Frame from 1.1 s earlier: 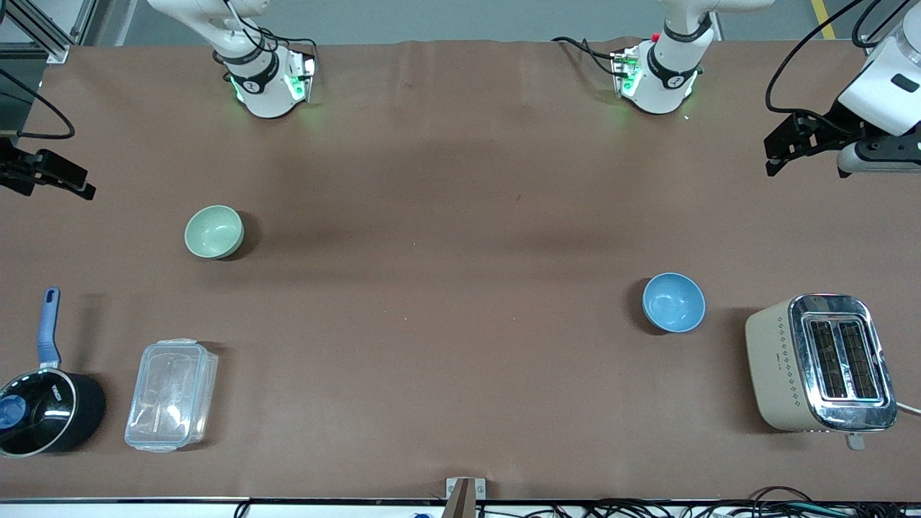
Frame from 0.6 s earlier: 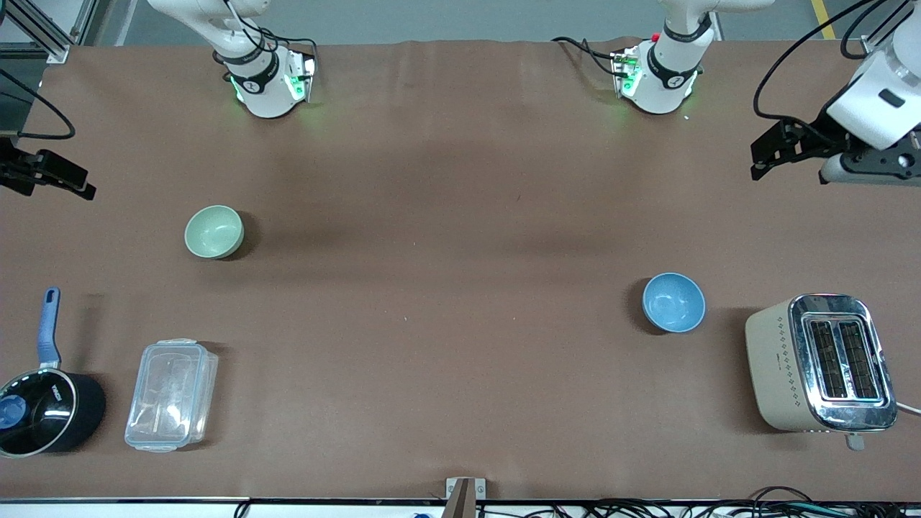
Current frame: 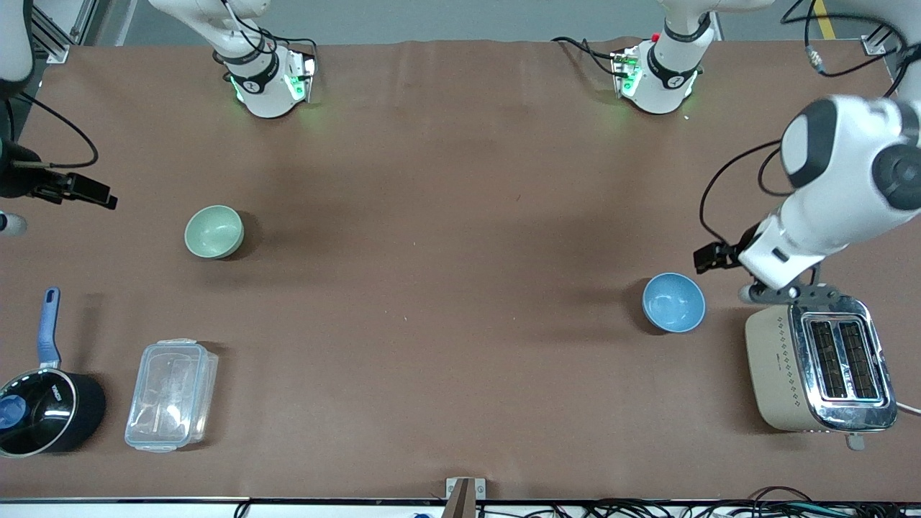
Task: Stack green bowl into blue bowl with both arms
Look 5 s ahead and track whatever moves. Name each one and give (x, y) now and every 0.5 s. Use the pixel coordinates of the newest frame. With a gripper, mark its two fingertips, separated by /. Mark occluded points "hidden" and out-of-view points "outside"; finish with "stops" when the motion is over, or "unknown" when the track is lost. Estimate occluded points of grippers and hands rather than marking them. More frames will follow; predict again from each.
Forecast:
green bowl: (214, 232) (214, 232) (214, 232) (214, 232) (204, 230) (195, 229) (243, 240) (345, 250) (419, 255) (439, 256) (443, 262)
blue bowl: (673, 302) (673, 302) (673, 302) (653, 311) (576, 296) (486, 274) (446, 269) stops
robot's left gripper: (700, 269)/(749, 271) (682, 304)/(722, 302) (679, 310)/(708, 308) (682, 312)/(685, 312) (609, 301)/(611, 300) (506, 265)/(508, 265) (469, 263)/(471, 263) (464, 267)/(474, 265) (496, 294)/(536, 284) (598, 281)/(649, 271) (683, 237)/(742, 229)
robot's right gripper: (63, 199)/(113, 204) (112, 213)/(150, 217) (164, 223)/(195, 225) (188, 232)/(210, 232) (198, 231)/(200, 231) (165, 228)/(167, 228) (216, 239)/(218, 239) (333, 252)/(335, 252) (396, 247)/(398, 248) (416, 247)/(418, 248) (420, 251)/(423, 252)

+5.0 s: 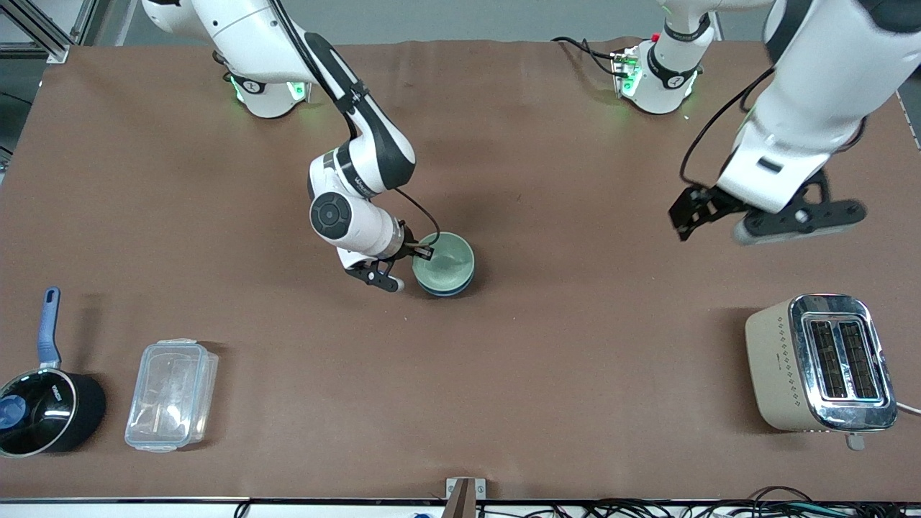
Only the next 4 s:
robot's left gripper: (683, 237)/(742, 229) (746, 186)/(810, 182) (754, 149)/(818, 150) (767, 149)/(831, 150) stops
robot's right gripper: (420, 251)/(423, 252) (421, 251)/(426, 253) (421, 251)/(429, 254) (424, 252)/(426, 253) (418, 246)/(438, 253) (401, 255)/(433, 268) (257, 261)/(293, 277) (143, 225)/(185, 237) (34, 215)/(83, 226)

